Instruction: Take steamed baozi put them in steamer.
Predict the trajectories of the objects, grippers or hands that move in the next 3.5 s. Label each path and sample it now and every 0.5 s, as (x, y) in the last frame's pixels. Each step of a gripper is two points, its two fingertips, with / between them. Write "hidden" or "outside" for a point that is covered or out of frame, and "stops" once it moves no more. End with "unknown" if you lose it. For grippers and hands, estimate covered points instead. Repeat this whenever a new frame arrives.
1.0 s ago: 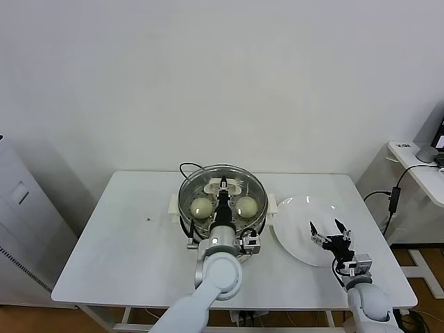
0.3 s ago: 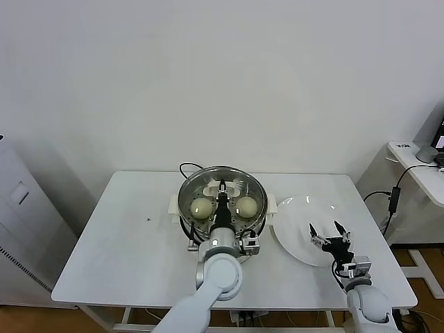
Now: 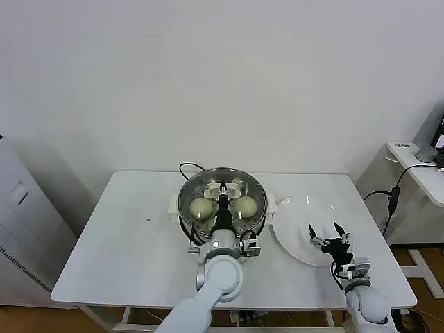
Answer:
robot's left gripper: (221, 182)/(221, 183) (220, 184)/(220, 186) (217, 181)/(223, 195) (192, 168)/(218, 188) (133, 180)/(160, 187) (120, 201)/(146, 204) (119, 209)/(144, 211) (120, 212)/(145, 213)
robot's right gripper: (336, 224)/(313, 225) (337, 224)/(313, 226) (337, 223)/(314, 224) (336, 220)/(313, 221) (338, 213)/(314, 215) (341, 213)/(316, 213) (342, 215)/(317, 216) (343, 217)/(318, 217)

